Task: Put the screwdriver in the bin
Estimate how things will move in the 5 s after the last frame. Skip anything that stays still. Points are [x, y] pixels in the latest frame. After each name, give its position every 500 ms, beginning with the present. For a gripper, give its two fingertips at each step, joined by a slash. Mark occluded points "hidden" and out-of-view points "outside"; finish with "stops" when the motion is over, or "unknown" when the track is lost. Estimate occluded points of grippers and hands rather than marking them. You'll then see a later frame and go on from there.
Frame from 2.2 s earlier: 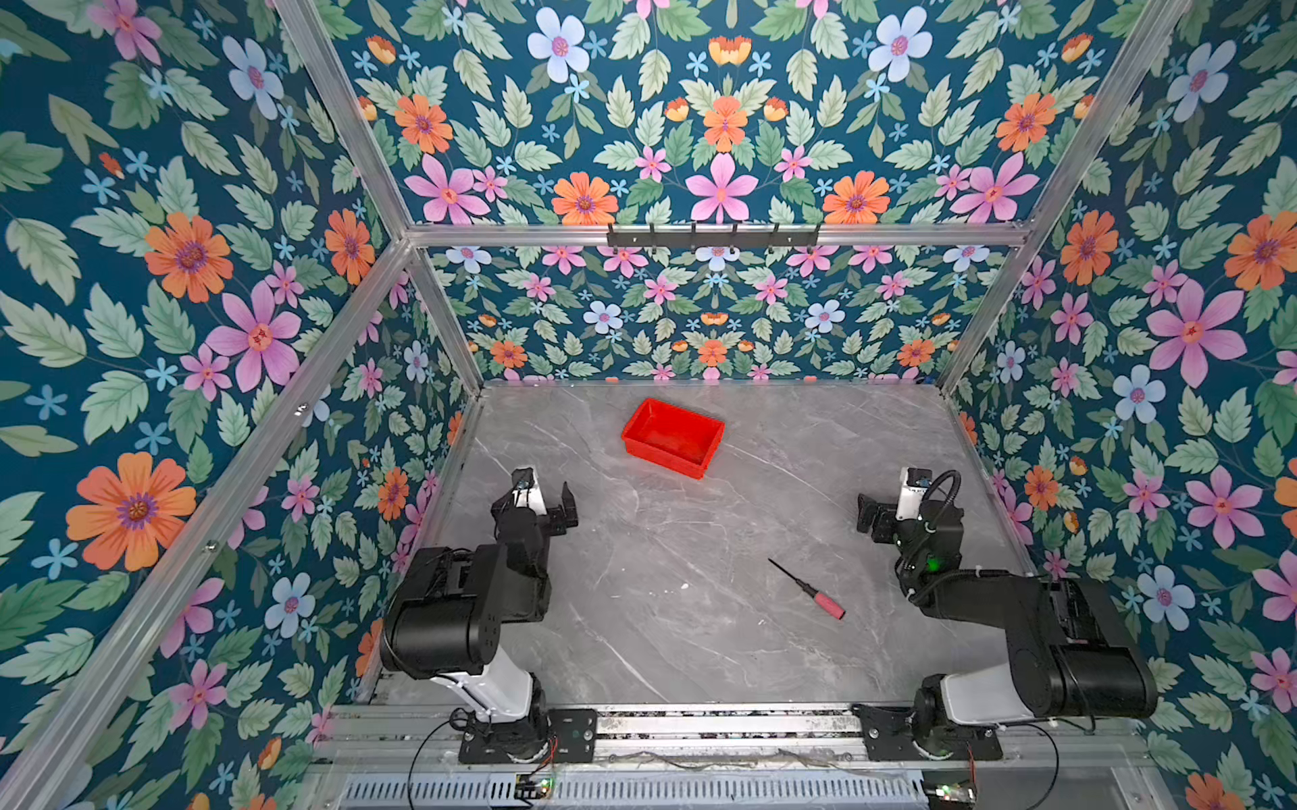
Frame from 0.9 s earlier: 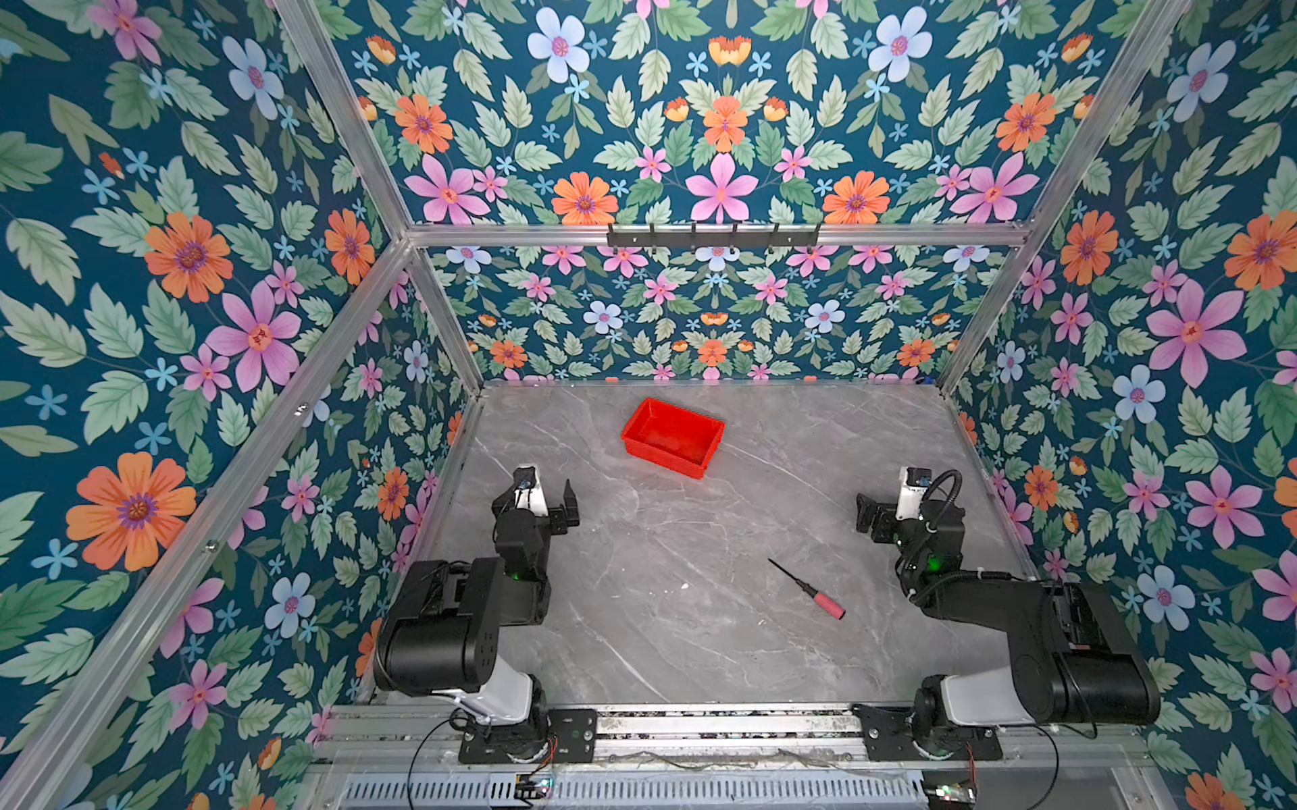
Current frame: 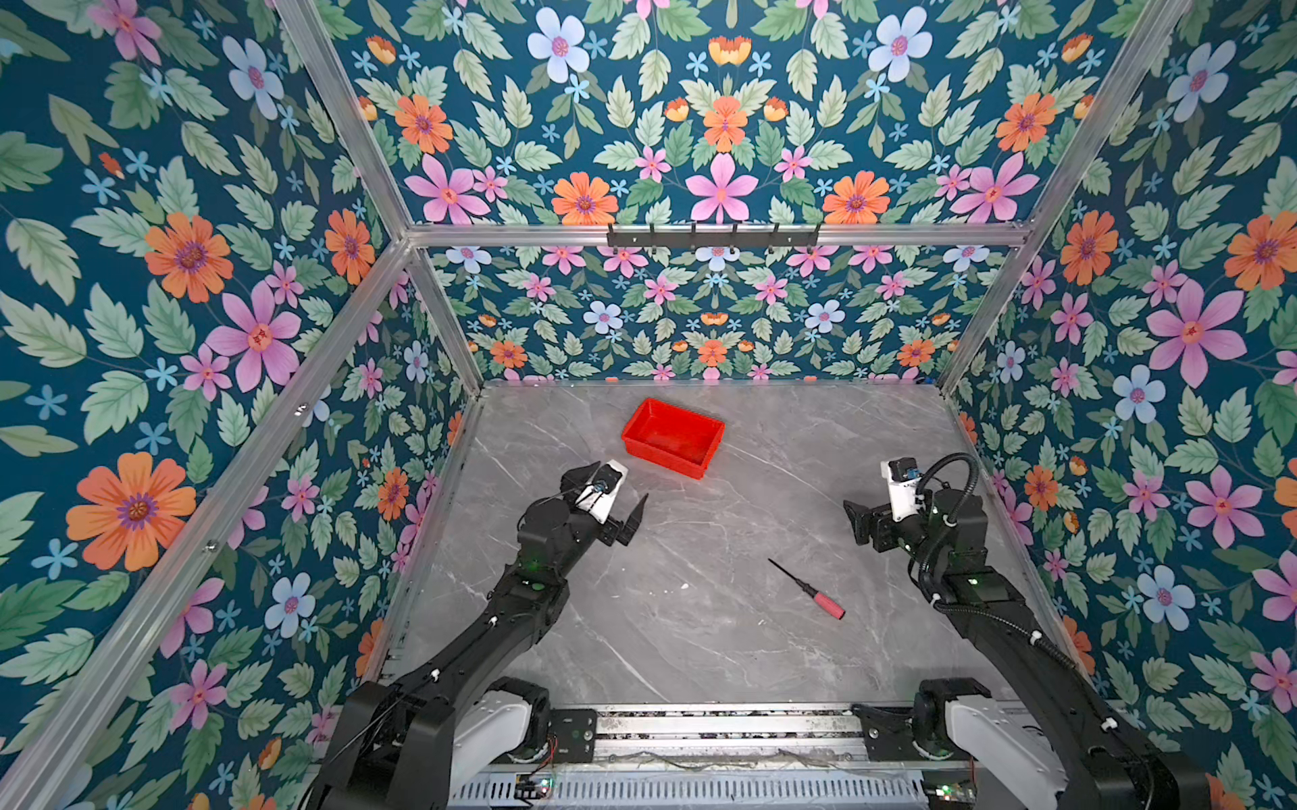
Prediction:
red-handled screwdriver: [809, 589] [809, 589] [809, 589] [809, 589] [811, 586] [811, 572] [795, 529] [756, 490] [723, 481] [710, 478] [702, 472]
left gripper: [592, 468]/[648, 494] [654, 493]/[685, 544] [669, 512]/[694, 568] [673, 520]/[695, 577] [672, 523]/[695, 581] [671, 521]/[695, 575] [675, 503]/[705, 540] [693, 486]/[715, 488] [706, 485]/[716, 490] [707, 482]/[712, 488] [703, 473]/[707, 478]
right gripper: [843, 500]/[892, 496] [811, 558]/[849, 535] [803, 590]/[832, 573] [808, 595]/[829, 582] [815, 594]/[825, 586] [815, 581]/[823, 573] [799, 539]/[807, 533] [760, 502]/[768, 496] [730, 494]/[738, 488] [719, 492]/[728, 486] [714, 499]/[732, 481]

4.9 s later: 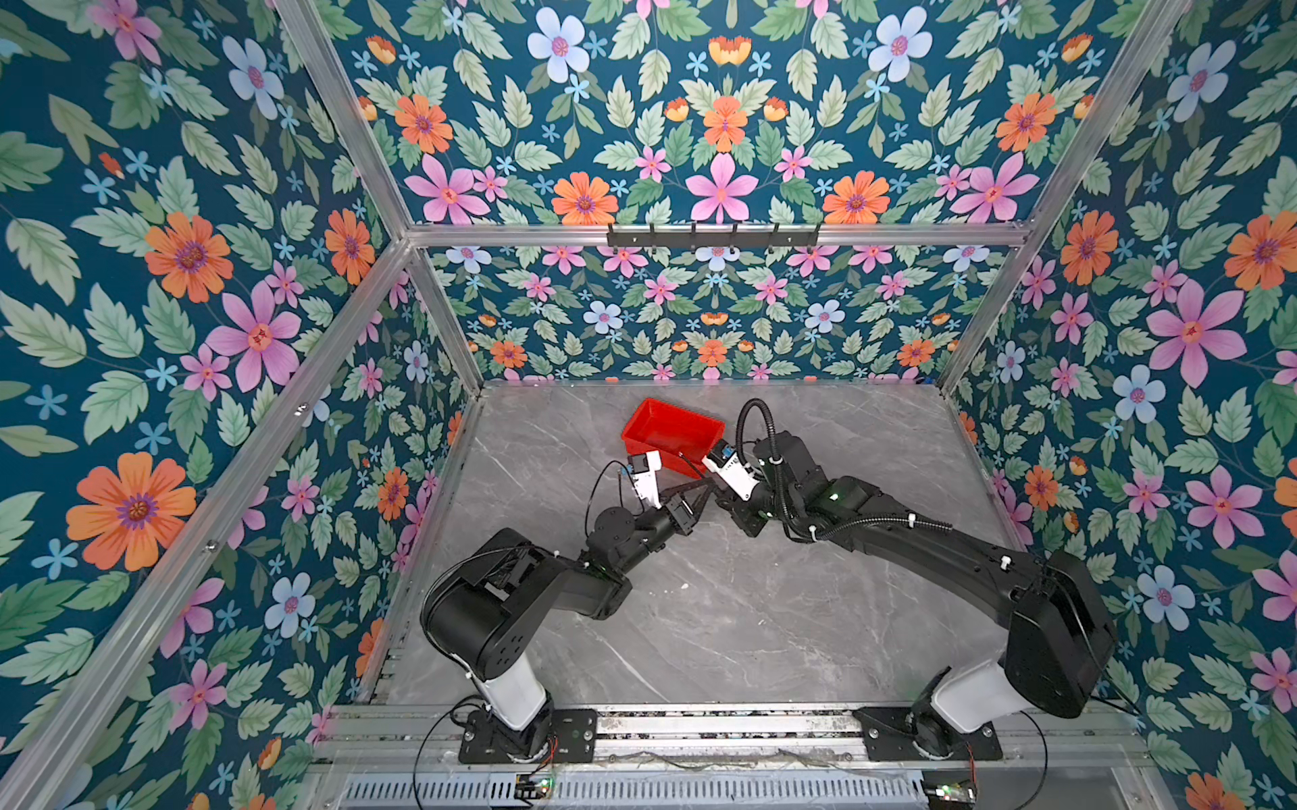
red-handled screwdriver: [705, 476] [688, 454] [657, 430] [657, 436] [658, 443] [657, 454] stops
left gripper: [707, 480]/[711, 484] [685, 448]/[691, 456] [659, 426]/[664, 434] [659, 432]/[662, 440] [659, 433]/[663, 442] [644, 417]/[674, 421] [607, 420]/[662, 427] [554, 459]/[621, 452] [508, 491]/[572, 481] stops
right gripper: [715, 496]/[730, 482] [710, 510]/[743, 478] [714, 508]/[752, 476] [718, 506]/[756, 474] [720, 506]/[758, 474] [723, 505]/[762, 473] [740, 494]/[786, 470] [805, 485]/[858, 477] [873, 503]/[926, 506] [870, 497]/[922, 500] [861, 494]/[914, 497]

